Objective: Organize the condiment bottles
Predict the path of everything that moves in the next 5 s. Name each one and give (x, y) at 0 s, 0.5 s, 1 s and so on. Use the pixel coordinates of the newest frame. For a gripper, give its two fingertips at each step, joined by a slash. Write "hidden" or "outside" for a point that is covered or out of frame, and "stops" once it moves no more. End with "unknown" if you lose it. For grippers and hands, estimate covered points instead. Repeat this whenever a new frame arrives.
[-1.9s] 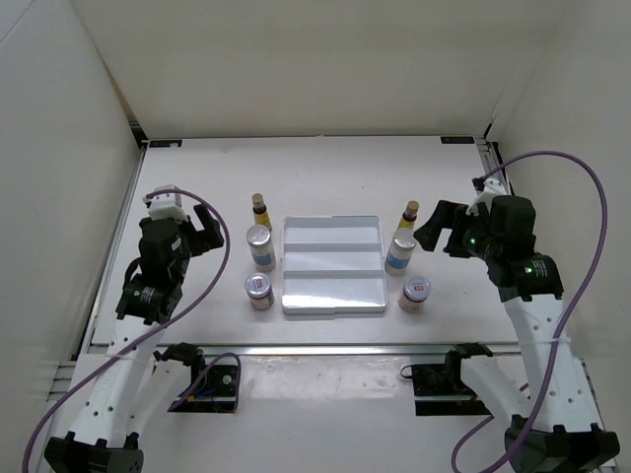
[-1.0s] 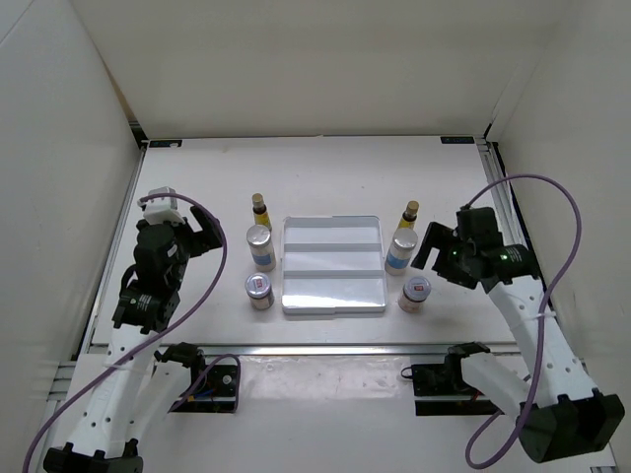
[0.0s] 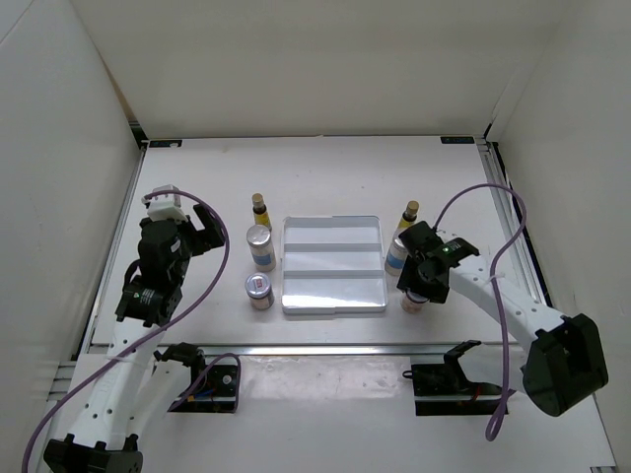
short spice jar with red-marked lid: (415, 295) (399, 285) hidden (368, 286) stops
short spice jar with red-marked lid: (259, 292) (259, 292) (259, 292) (259, 292) (259, 292) (259, 292) (259, 292) (259, 292) (263, 285) (278, 277) (299, 277)
robot's left gripper: (183, 228)/(218, 220) (184, 228)/(218, 220) (184, 228)/(218, 220) (184, 228)/(218, 220) (187, 227)/(221, 221) (214, 246)/(244, 241) (237, 274)/(267, 269) (242, 287)/(271, 284) (245, 291)/(271, 289) (262, 267)/(289, 266) (287, 273)/(313, 275)
robot's right gripper: (406, 290)/(430, 298) (399, 285)/(424, 290) (362, 279)/(388, 279) (352, 285)/(377, 285) (349, 284)/(384, 287) (343, 276)/(381, 276) (347, 281)/(385, 279) (349, 283)/(387, 282) (354, 283)/(392, 283) (367, 284)/(405, 286) (372, 283)/(411, 287)

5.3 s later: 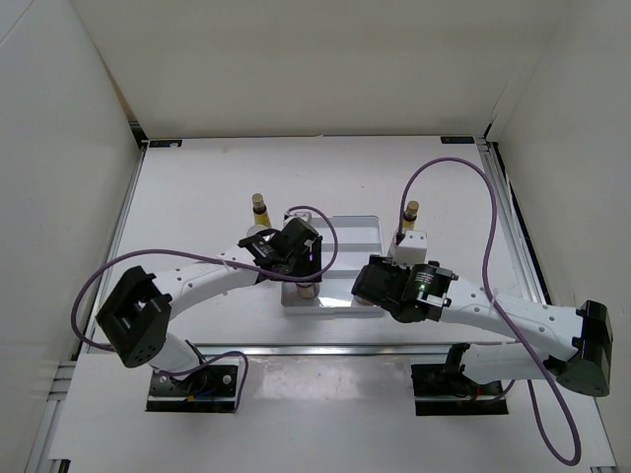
blue-label shaker with silver cap: (400, 251) (400, 251) (400, 251) (400, 251) (395, 243) (380, 236) (372, 245) stops
robot's left gripper: (294, 276)/(319, 277) (295, 263)/(328, 265) (226, 228)/(263, 227) (193, 248)/(230, 245) (196, 248)/(233, 246) (196, 248)/(233, 246) (197, 248)/(233, 247) (202, 249)/(239, 249) (237, 231)/(272, 234) (245, 230)/(278, 231) (254, 232)/(277, 233)
robot's right gripper: (378, 285)/(416, 290) (397, 277)/(437, 281) (397, 248)/(435, 249) (388, 240)/(420, 241) (390, 239)/(413, 239) (369, 233)/(393, 232) (362, 245)/(385, 244) (355, 244)/(391, 243) (377, 218)/(416, 221) (392, 238)/(431, 240) (398, 249)/(437, 252)

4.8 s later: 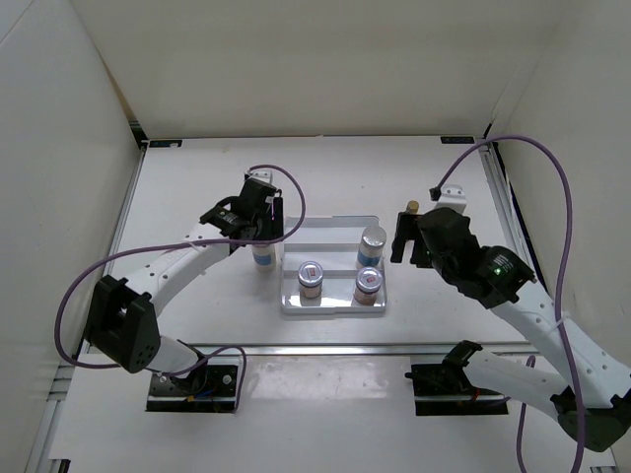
blue-label shaker with silver cap: (261, 248) (263, 242) (288, 242) (293, 246) stops
robot's left gripper: (250, 231)/(277, 232) (252, 227)/(275, 228) (276, 221)/(299, 224) (283, 233)/(306, 236) (268, 216)/(302, 220) (202, 239)/(239, 239) (197, 238)/(234, 237) stops
robot's right gripper: (394, 244)/(433, 246) (403, 254)/(442, 256) (405, 260)/(444, 262) (406, 261)/(445, 264) (407, 270)/(446, 272) (410, 272)/(449, 275) (411, 271)/(450, 275) (406, 259)/(446, 261) (400, 208)/(435, 212) (402, 209)/(430, 214) (407, 207)/(419, 209)

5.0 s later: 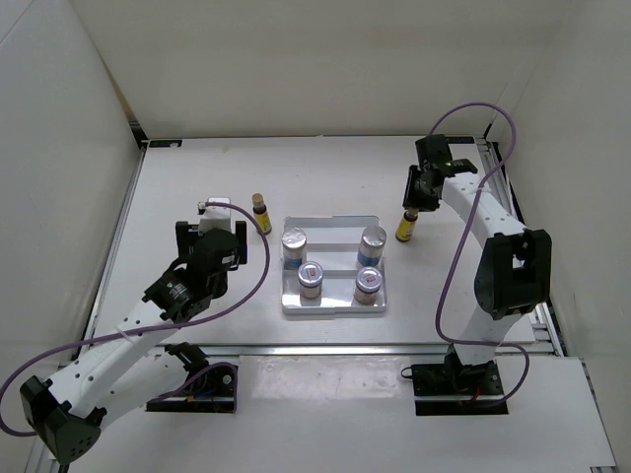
small yellow-label bottle: (407, 221) (400, 219) (370, 215) (358, 220) (362, 222) stops
small yellow-label bottle: (261, 214) (261, 214) (261, 214) (261, 214) (261, 214) (261, 214) (261, 214) (261, 214) (261, 214) (264, 210) (292, 199)
robot's left gripper: (195, 237)/(233, 237) (195, 237)/(233, 238) (197, 237)/(234, 238) (197, 237)/(234, 237) (197, 237)/(234, 237) (223, 209)/(258, 208) (241, 196)/(273, 195) (242, 210)/(272, 207) (250, 197)/(262, 196) (256, 191)/(267, 190) (284, 177)/(296, 178)
robot's right gripper: (407, 207)/(418, 209) (396, 208)/(407, 208) (360, 196)/(371, 195) (351, 209)/(361, 207) (349, 203)/(382, 197) (386, 189)/(426, 185) (386, 230)/(424, 223) (389, 235)/(426, 226) (390, 238)/(428, 229) stops

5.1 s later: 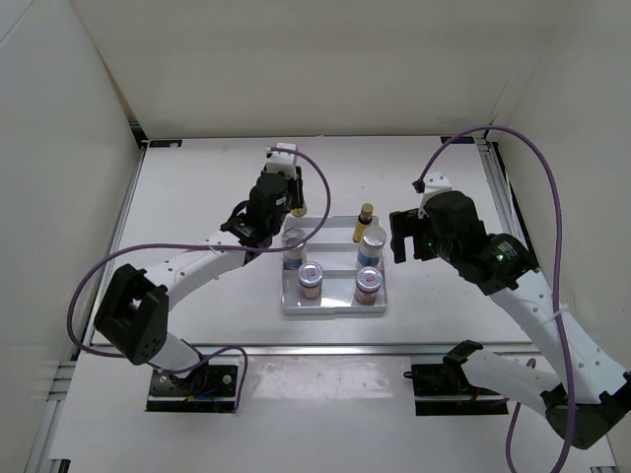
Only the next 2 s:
small yellow-label bottle: (297, 197) (304, 219) stops
robot's left gripper: (289, 179)/(301, 180) (300, 199)/(311, 202) (287, 203)/(318, 207) (222, 153)/(264, 152) (144, 249)/(183, 237)
robot's right gripper: (393, 243)/(430, 234) (397, 244)/(435, 235) (399, 251)/(437, 245) (405, 252)/(444, 250) (430, 245)/(472, 250)

